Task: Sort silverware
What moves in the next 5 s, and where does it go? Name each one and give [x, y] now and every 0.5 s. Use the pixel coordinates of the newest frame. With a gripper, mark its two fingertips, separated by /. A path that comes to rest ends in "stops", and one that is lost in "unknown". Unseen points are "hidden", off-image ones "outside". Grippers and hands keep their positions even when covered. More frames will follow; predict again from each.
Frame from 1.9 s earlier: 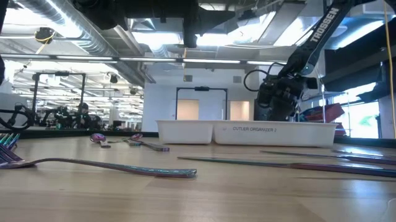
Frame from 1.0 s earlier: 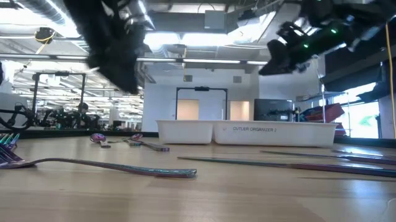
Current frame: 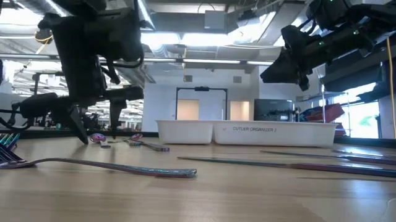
iridescent spoon: [100, 141] [89, 141] [83, 125] [134, 87] [187, 67] [207, 65] [210, 66] stops
robot's left gripper: [91, 143]/[115, 139] [90, 143]/[96, 142] [70, 132]/[70, 132] [143, 82]/[143, 82] [196, 60]/[196, 60] [210, 63]/[210, 63] [213, 65]/[213, 65] stops
robot's right gripper: [260, 77]/[262, 81] [262, 80]/[263, 83] [259, 68]/[259, 73] [252, 46]/[251, 50] [237, 57]/[237, 62] [215, 62]/[217, 67] [211, 63]/[213, 68] [212, 64]/[214, 69] [203, 75]/[205, 80] [203, 76]/[203, 77] [202, 71]/[205, 78]

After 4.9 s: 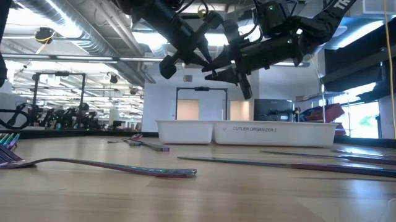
iridescent spoon: [212, 68] [209, 69] [209, 70] [208, 71] [211, 76] [225, 89] [240, 105] [243, 115] hidden hidden hidden
robot's left gripper: [213, 66]/[213, 66] [211, 69]/[211, 69] [209, 72]/[209, 72] [208, 73]/[208, 73] [205, 76]/[210, 72] [204, 70]/[209, 66] [201, 75]/[207, 70] stops
robot's right gripper: [202, 71]/[204, 77] [203, 74]/[205, 79] [204, 77]/[205, 80] [205, 79]/[205, 79] [205, 79]/[205, 79] [228, 101]/[228, 101] [256, 107]/[256, 107] [252, 126]/[252, 126] [247, 130]/[247, 130] stops

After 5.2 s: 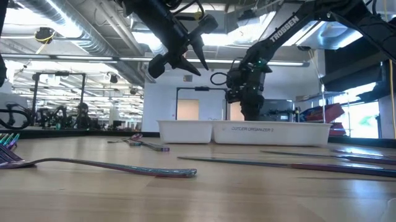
robot's right gripper: [245, 130]/[245, 130] [231, 129]/[231, 129] [227, 120]/[227, 120] [222, 121]/[222, 121] [232, 121]/[232, 121] [230, 124]/[230, 124] [228, 125]/[228, 125] [228, 126]/[228, 126] [230, 128]/[230, 128] [233, 136]/[233, 136] [227, 123]/[227, 123]

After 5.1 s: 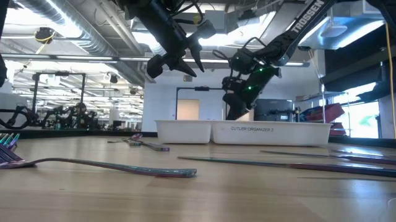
robot's right gripper: [226, 123]/[226, 123] [232, 126]/[232, 126] [232, 126]/[232, 126] [236, 132]/[236, 132] [234, 133]/[234, 133] [212, 119]/[212, 119] [232, 133]/[232, 133] [218, 129]/[218, 129] [217, 123]/[217, 123] [216, 121]/[216, 121] [219, 128]/[219, 128]

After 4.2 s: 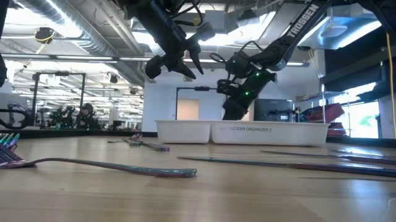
iridescent spoon: [127, 139] [127, 139] [127, 139] [127, 139] [127, 139] [127, 139] [127, 139] [126, 139] [124, 139] [135, 112] [146, 85]
iridescent knife: [132, 142] [132, 142] [132, 142] [132, 142] [132, 142] [132, 142] [132, 142] [131, 142] [131, 142] [125, 142] [118, 142]
robot's left gripper: [196, 77]/[202, 73] [196, 77]/[202, 74] [194, 78]/[200, 75] [194, 78]/[200, 75] [163, 74]/[169, 73] [130, 121]/[137, 122] [121, 125]/[134, 128] [122, 136]/[131, 137] [125, 141]/[129, 141] [119, 136]/[119, 136] [144, 94]/[144, 94]
robot's right gripper: [220, 126]/[220, 126] [216, 124]/[216, 124] [219, 128]/[219, 128] [218, 134]/[218, 134] [218, 88]/[218, 88] [252, 21]/[252, 21] [282, 30]/[282, 30] [283, 31]/[283, 31] [283, 31]/[283, 31] [283, 31]/[283, 31] [269, 20]/[269, 20]

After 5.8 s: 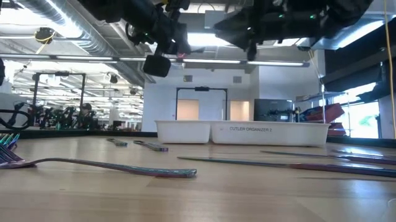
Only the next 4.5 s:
iridescent spoon: [181, 52] [212, 88] [263, 124] [371, 153] [377, 155] [377, 155] [363, 134] [338, 100] [308, 60] [274, 17]
robot's left gripper: [189, 51]/[189, 51] [193, 49]/[193, 49] [197, 48]/[197, 48] [214, 47]/[214, 47] [219, 60]/[219, 60] [219, 60]/[219, 60] [218, 62]/[218, 62] [210, 65]/[210, 65] [223, 51]/[223, 49] [248, 33]/[251, 15]
robot's right gripper: [214, 29]/[215, 36] [193, 40]/[196, 48] [195, 53]/[199, 61] [217, 83]/[220, 88] [375, 118]/[365, 117] outside outside [353, 130]/[353, 130] [287, 15]/[287, 15] outside

